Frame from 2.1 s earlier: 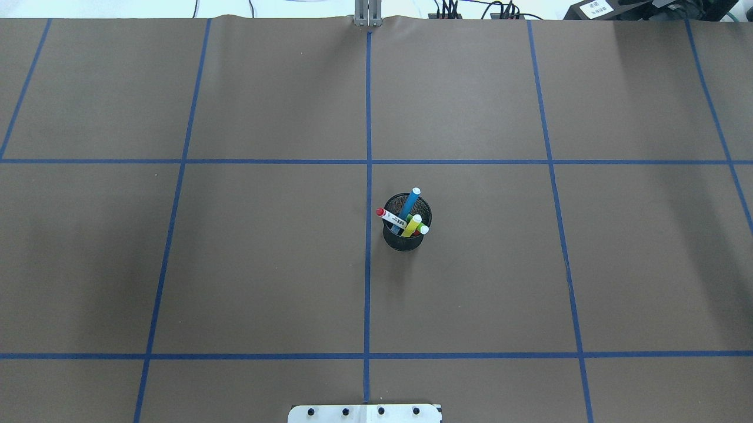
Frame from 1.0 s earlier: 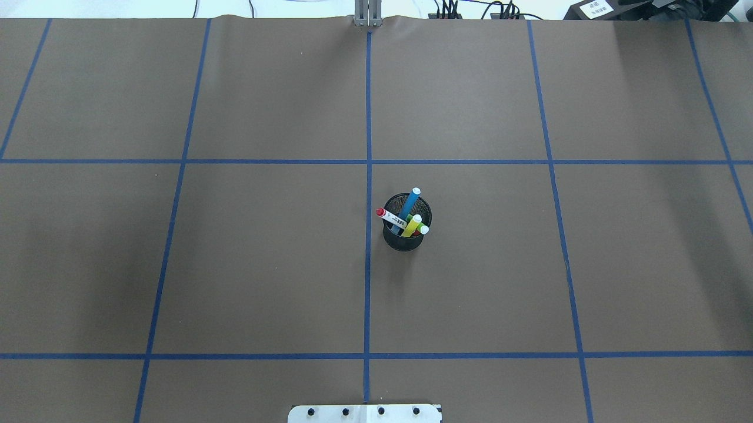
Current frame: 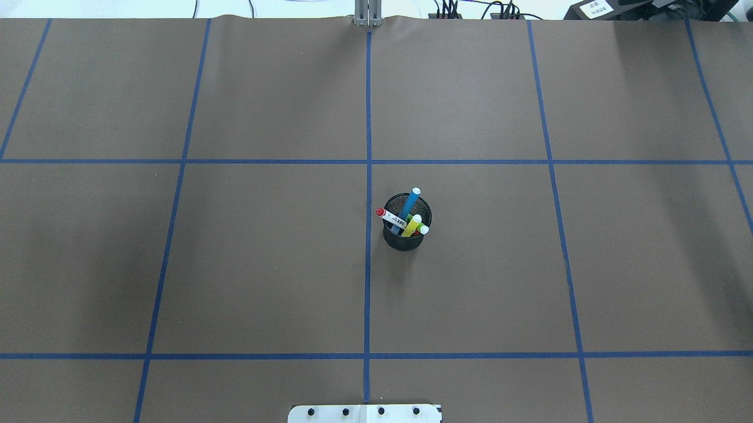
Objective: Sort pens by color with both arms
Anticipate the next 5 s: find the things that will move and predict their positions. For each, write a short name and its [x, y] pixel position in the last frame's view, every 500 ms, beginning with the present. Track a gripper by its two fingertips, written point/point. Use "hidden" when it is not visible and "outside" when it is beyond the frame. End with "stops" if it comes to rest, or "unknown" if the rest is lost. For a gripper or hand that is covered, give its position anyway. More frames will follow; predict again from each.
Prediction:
robot's left gripper: outside outside outside outside outside outside/[31, 92] [41, 96]/[83, 105] [66, 101]/[108, 110] [83, 98]/[125, 106] [103, 101]/[145, 108] [102, 102]/[144, 109]
robot's right gripper: outside outside outside outside [681, 80]/[729, 96] [577, 82]/[624, 102] [497, 81]/[543, 103] [421, 94]/[467, 113] [402, 128]/[447, 141] [395, 145]/[440, 156] [391, 157]/[436, 167]

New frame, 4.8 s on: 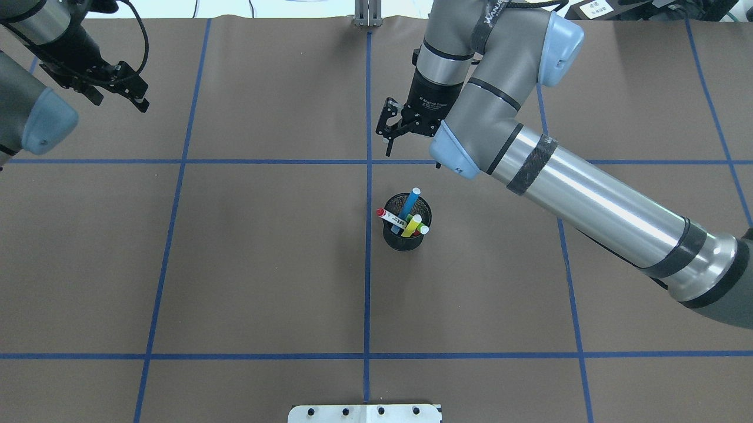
blue marker: [405, 211] [405, 211] [405, 211] [405, 211] [405, 211] [405, 211] [405, 211] [405, 211] [405, 211] [406, 199] [413, 168]
robot's right gripper: [391, 153]/[436, 164] [398, 170]/[441, 180] [398, 188]/[434, 196] [400, 195]/[432, 202] [404, 196]/[432, 202] [404, 196]/[430, 201] [404, 194]/[428, 199] [405, 194]/[425, 198] [408, 193]/[421, 196] [410, 185]/[418, 187] [418, 148]/[428, 150]

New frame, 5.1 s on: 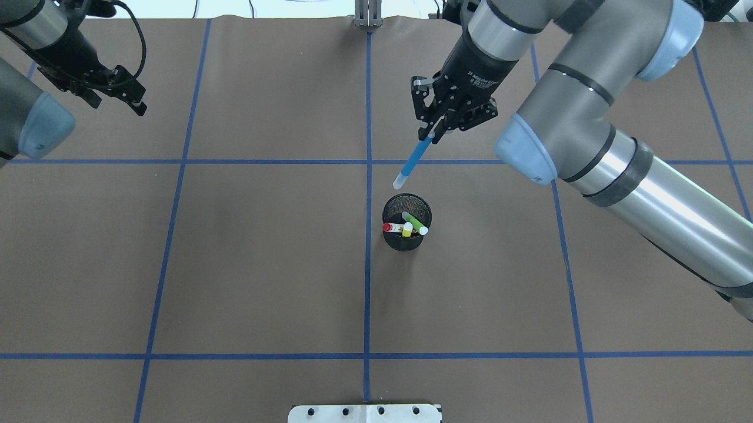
blue marker: [415, 159] [442, 81] [452, 33] hidden hidden hidden hidden hidden hidden hidden [415, 113]
robot's left gripper: [101, 105]/[143, 112] [101, 105]/[144, 112] [104, 103]/[146, 111] [103, 104]/[145, 112] [102, 106]/[144, 113] [102, 109]/[143, 116] [99, 109]/[141, 116] [102, 114]/[143, 121] [103, 114]/[144, 122] [106, 111]/[147, 118] [154, 91]/[195, 99]
robot's right gripper: [423, 134]/[432, 136] [450, 62]/[460, 64] [460, 16]/[469, 18] [463, 18]/[472, 19] [456, 41]/[465, 41] [436, 62]/[444, 61] [427, 68]/[435, 68] [417, 69]/[425, 69] [408, 72]/[430, 71] [387, 69]/[431, 68] [398, 37]/[443, 37]

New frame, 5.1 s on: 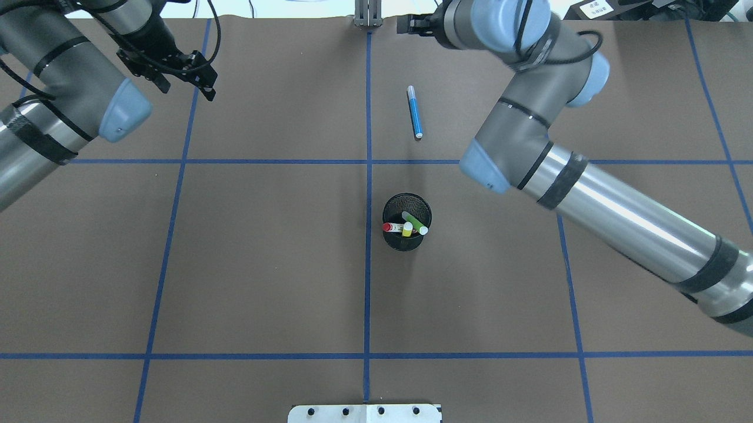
robot's left gripper: [170, 91]/[211, 98] [234, 105]/[271, 117] [288, 128]/[320, 145] [334, 136]/[368, 155] [365, 155]/[401, 176] [374, 187]/[409, 210] [373, 197]/[405, 217] [373, 198]/[398, 214] [375, 205]/[397, 219] [379, 212]/[401, 226] [379, 218]/[398, 230]
robot's right gripper: [412, 26]/[456, 28] outside/[526, 3] [512, 6]/[557, 22] [525, 20]/[568, 37] [535, 42]/[577, 60] [537, 56]/[578, 75] stops

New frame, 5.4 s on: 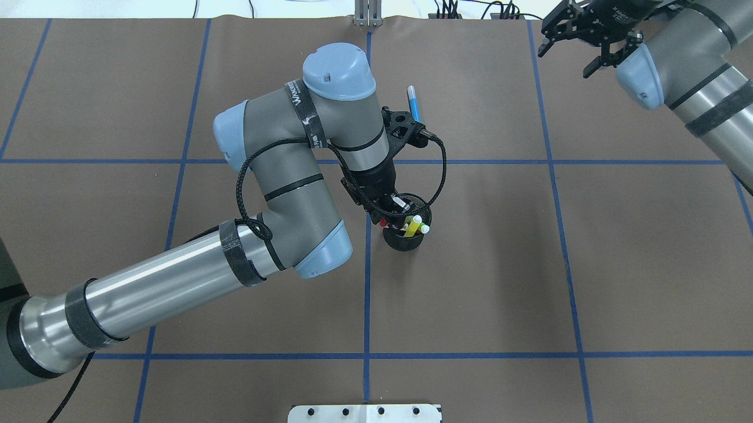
white marker with red cap: [400, 227] [398, 227] [394, 227] [391, 228] [383, 224] [371, 205] [362, 183] [358, 130] [361, 92] [374, 94] hidden
yellow marker: [411, 229] [411, 229] [411, 230] [412, 231] [398, 233] [398, 223] [398, 218] stops
robot's left gripper: [379, 220]/[396, 230] [380, 223]/[392, 230] [384, 225]/[391, 229] [373, 229]/[380, 233] [360, 220]/[367, 225] [346, 209]/[354, 213] [336, 186]/[344, 190] [337, 140]/[345, 144] [347, 104]/[356, 107] [363, 107]/[372, 109] [367, 110]/[375, 111]

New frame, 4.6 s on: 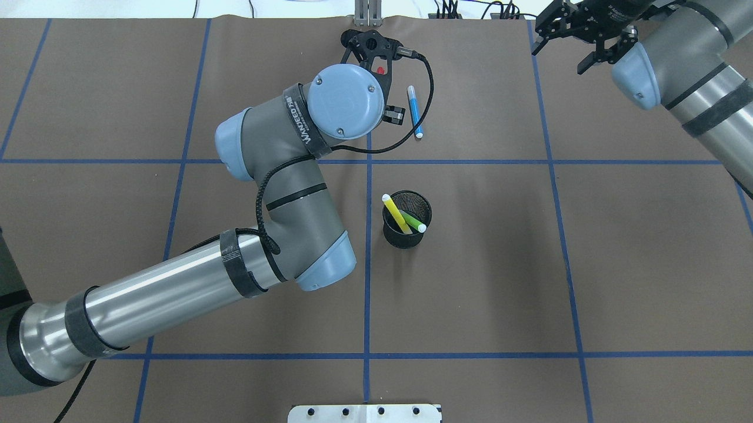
white marker with red cap: [375, 94] hidden hidden hidden hidden hidden [386, 110] stops
robot's left gripper: [364, 108]/[372, 110] [368, 110]/[376, 111] [374, 113]/[382, 114] [375, 112]/[383, 113] [373, 112]/[381, 113] [376, 111]/[384, 111] [370, 111]/[393, 110] [361, 90]/[403, 87] [313, 66]/[354, 61] [265, 38]/[306, 38] [217, 7]/[260, 7]
robot's right gripper: [534, 53]/[576, 70] [533, 51]/[575, 68] [532, 50]/[574, 67] [532, 50]/[574, 67] [532, 50]/[574, 67] [532, 50]/[574, 67] [532, 49]/[574, 67] [530, 48]/[571, 64] [519, 56]/[560, 72] [500, 76]/[542, 89] [465, 118]/[511, 127]

